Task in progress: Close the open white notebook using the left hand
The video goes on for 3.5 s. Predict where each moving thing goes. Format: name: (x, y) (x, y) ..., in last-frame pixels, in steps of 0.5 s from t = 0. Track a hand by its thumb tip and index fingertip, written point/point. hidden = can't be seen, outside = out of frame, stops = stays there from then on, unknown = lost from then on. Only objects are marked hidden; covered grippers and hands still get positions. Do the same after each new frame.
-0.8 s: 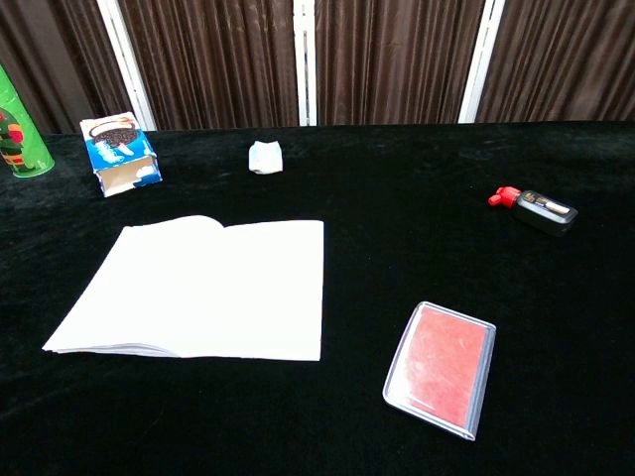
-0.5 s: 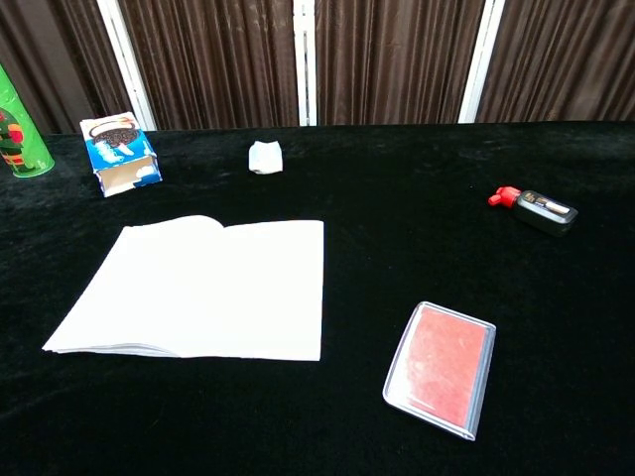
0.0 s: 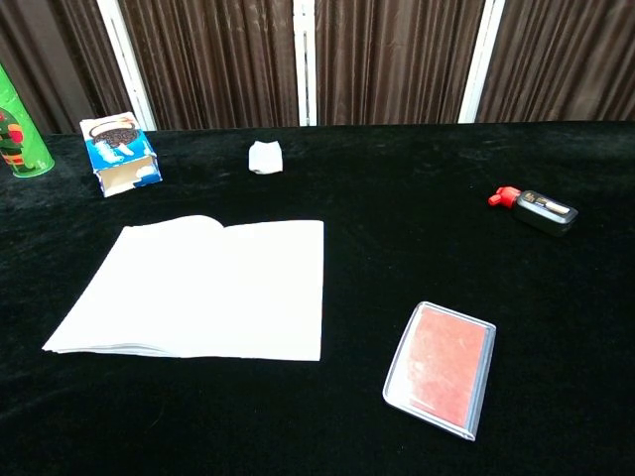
white notebook: (200, 292) (200, 292) (200, 292) (201, 290) (205, 278) (223, 267) (256, 285) (262, 290)
left robot hand: outside outside (55, 355)/(111, 245) (82, 352)/(135, 253) (99, 315)/(149, 228) (139, 276)/(190, 177) (163, 259)/(208, 154) outside

